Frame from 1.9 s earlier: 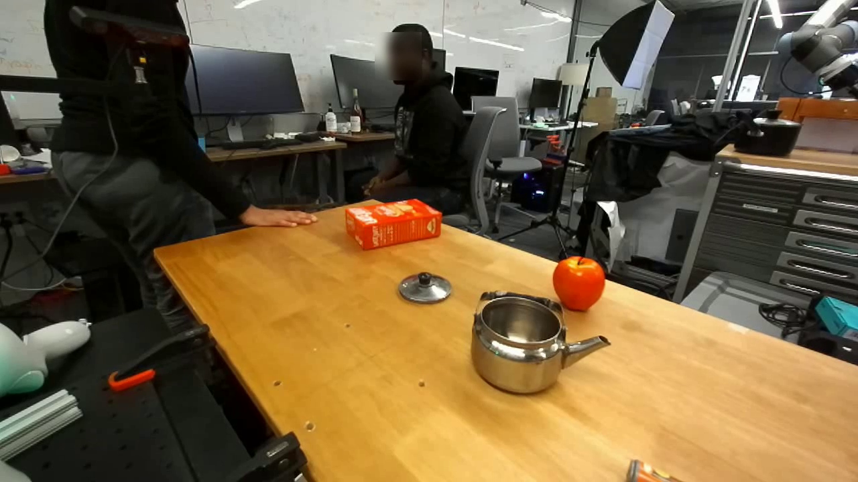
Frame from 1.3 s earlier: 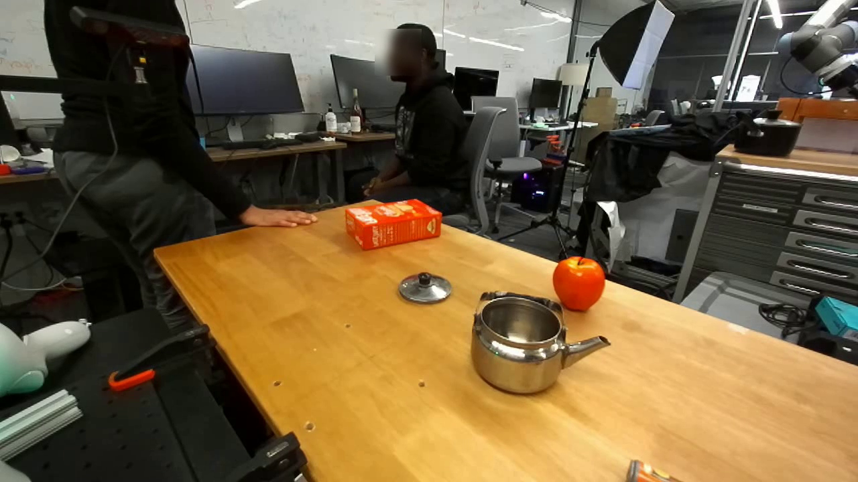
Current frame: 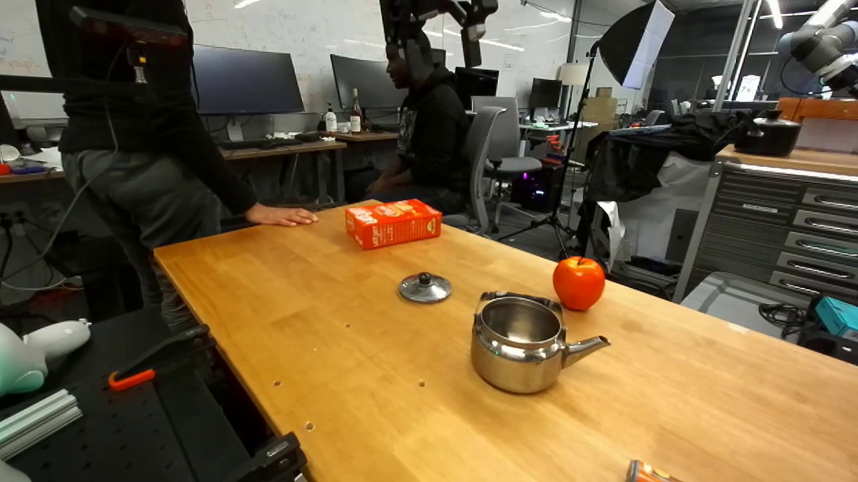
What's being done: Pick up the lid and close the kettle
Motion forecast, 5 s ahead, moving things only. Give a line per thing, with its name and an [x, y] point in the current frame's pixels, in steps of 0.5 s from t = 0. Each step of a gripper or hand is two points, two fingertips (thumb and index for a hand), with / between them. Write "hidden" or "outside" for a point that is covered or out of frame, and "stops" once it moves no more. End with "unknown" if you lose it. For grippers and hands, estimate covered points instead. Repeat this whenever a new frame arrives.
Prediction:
standing person's left hand (as seen in image): [300, 210]/[319, 218] [300, 210]/[319, 218] [300, 210]/[319, 218] [300, 210]/[319, 218] [300, 209]/[318, 218] [300, 209]/[318, 218] [300, 209]/[318, 218] [300, 209]/[318, 218] [300, 209]/[318, 218] [282, 214]/[294, 224] [258, 222]/[261, 231]
gripper: [475, 65]/[421, 78] [456, 105]/[407, 107] [460, 136]/[412, 134] [454, 162]/[407, 158] [447, 183]/[401, 179] [448, 203]/[403, 200] [442, 221]/[398, 216] [448, 236]/[404, 232] [448, 253]/[405, 248] [445, 265]/[402, 261] [443, 271]/[400, 267]

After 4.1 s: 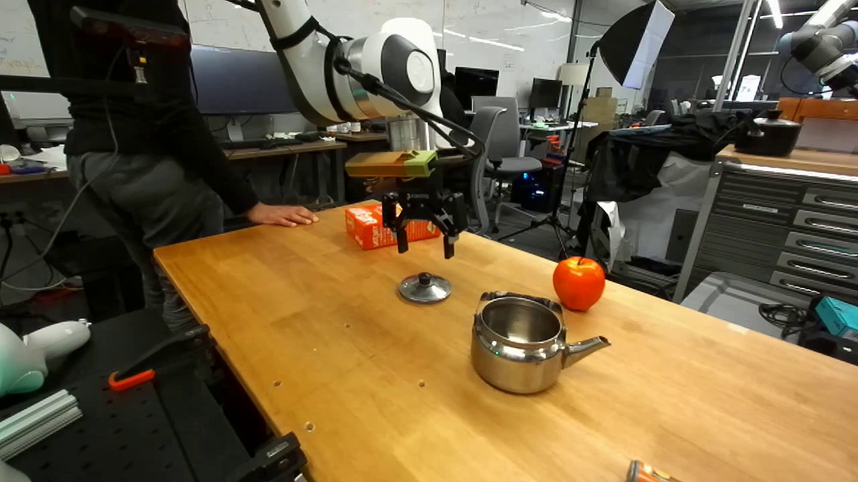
steel lid with black knob: [425, 288] [425, 288] [425, 288] [425, 288] [425, 288] [426, 289] [427, 288] [440, 259] [455, 225] [474, 195] [508, 185]
standing person's left hand (as seen in image): [300, 209]/[318, 218] [276, 216]/[285, 226] [251, 223]/[252, 233] [230, 227]/[223, 237] [255, 178]/[250, 191] [250, 170]/[245, 185] [252, 174]/[246, 187] [242, 138]/[242, 149] [231, 95]/[237, 105] [219, 63]/[230, 71] [206, 69]/[217, 77]
gripper: [448, 256]/[405, 252] [444, 267]/[401, 263] [443, 272]/[401, 268] [445, 273]/[403, 269] [437, 279]/[414, 276] [432, 281]/[420, 280] [434, 280]/[421, 279] [440, 256]/[427, 255] [450, 215]/[437, 215] [481, 183]/[466, 183] [517, 174]/[500, 173]

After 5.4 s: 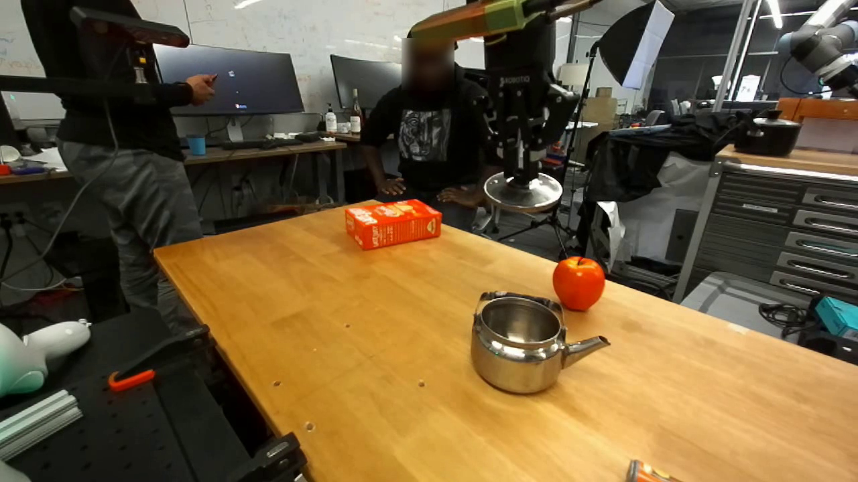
steel lid with black knob: [523, 190] [529, 216] [535, 241] [535, 265] [533, 282] [531, 299] [526, 316] [520, 313] [515, 305] [510, 296] [506, 292]
stainless steel kettle: [523, 344] [523, 344] [523, 344] [523, 344] [523, 344] [523, 344] [523, 344] [518, 341] [513, 336] stops
standing person's left hand (as seen in image): [212, 76]/[216, 83] [194, 160]/[191, 171] [175, 235]/[166, 248] [154, 251]/[145, 264] [170, 246]/[160, 259] [188, 241]/[177, 252] [195, 237]/[184, 248] [250, 222]/[244, 231] [263, 212]/[257, 223] [273, 203]/[267, 216] [320, 196]/[313, 209]
standing person's right hand (as seen in image): outside outside [210, 194]/[220, 202] [226, 193]/[234, 202] [230, 192]/[238, 202] [234, 192]/[241, 202] [222, 193]/[231, 200] outside outside outside outside
gripper: [532, 180]/[514, 178] [550, 197]/[532, 194] [545, 233]/[527, 228] [544, 258]/[526, 252] [541, 275]/[524, 268] [540, 290]/[522, 283] [536, 315]/[518, 307] [532, 310]/[514, 303] [522, 298]/[504, 292] [522, 286]/[504, 282] [515, 284]/[497, 281]

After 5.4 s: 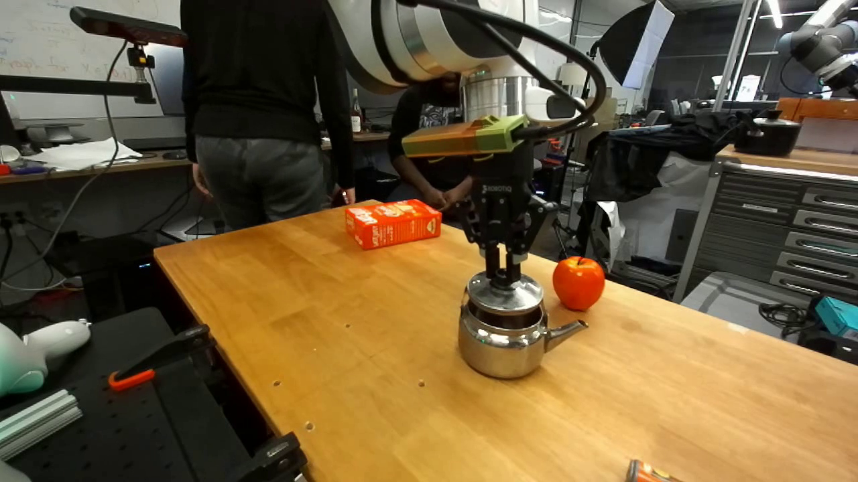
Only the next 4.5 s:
steel lid with black knob: [504, 291] [505, 288] [505, 292] [506, 295] [507, 297] [506, 302] [505, 308] stops
standing person's left hand (as seen in image): [351, 197]/[346, 208] [343, 196]/[336, 206] [295, 187]/[290, 199] [290, 189]/[283, 202] [285, 191]/[277, 204] [267, 197]/[260, 211] [212, 218]/[200, 235] [87, 265]/[52, 291] [107, 256]/[78, 283] [122, 255]/[94, 282]
standing person's right hand (as seen in image): [205, 186]/[210, 197] [168, 189]/[180, 197] outside outside outside outside outside outside [169, 210]/[180, 217] [158, 212]/[168, 219]
gripper: [513, 282]/[496, 278] [514, 279]/[497, 276] [514, 284]/[496, 280] [521, 280]/[503, 277] [518, 287]/[500, 283] [511, 295]/[494, 291] [514, 298]/[496, 294] [525, 300]/[483, 290] [540, 269]/[481, 260] [523, 211]/[461, 213]

